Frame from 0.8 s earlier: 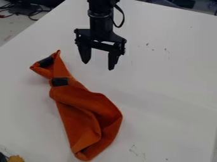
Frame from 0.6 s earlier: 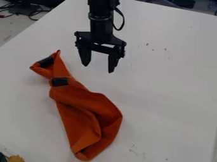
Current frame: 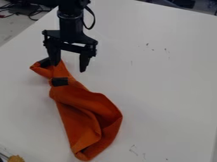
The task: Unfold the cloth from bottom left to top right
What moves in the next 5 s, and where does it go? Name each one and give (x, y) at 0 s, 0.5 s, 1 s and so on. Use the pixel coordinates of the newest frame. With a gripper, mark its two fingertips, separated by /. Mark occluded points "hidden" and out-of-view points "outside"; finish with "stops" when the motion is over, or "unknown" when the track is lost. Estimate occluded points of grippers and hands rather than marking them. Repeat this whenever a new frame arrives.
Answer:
orange cloth: (82, 110) (82, 110) (81, 111) (81, 112) (81, 111) (81, 111) (81, 111) (81, 112) (80, 111) (82, 102) (92, 99)
black robot gripper: (55, 66)/(82, 72) (50, 78)/(76, 82) (55, 85)/(77, 87) (60, 89)/(73, 90) (63, 88)/(68, 89) (63, 87)/(79, 88) (65, 94)/(90, 95) (68, 107)/(87, 106) (76, 102)/(80, 102) (95, 79)/(100, 79) (124, 80)/(129, 80)

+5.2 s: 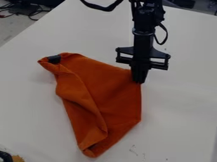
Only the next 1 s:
orange cloth: (96, 98) (101, 99) (102, 99)
black robot gripper: (137, 83)/(141, 83) (144, 99)/(151, 100) (140, 99)/(158, 101)

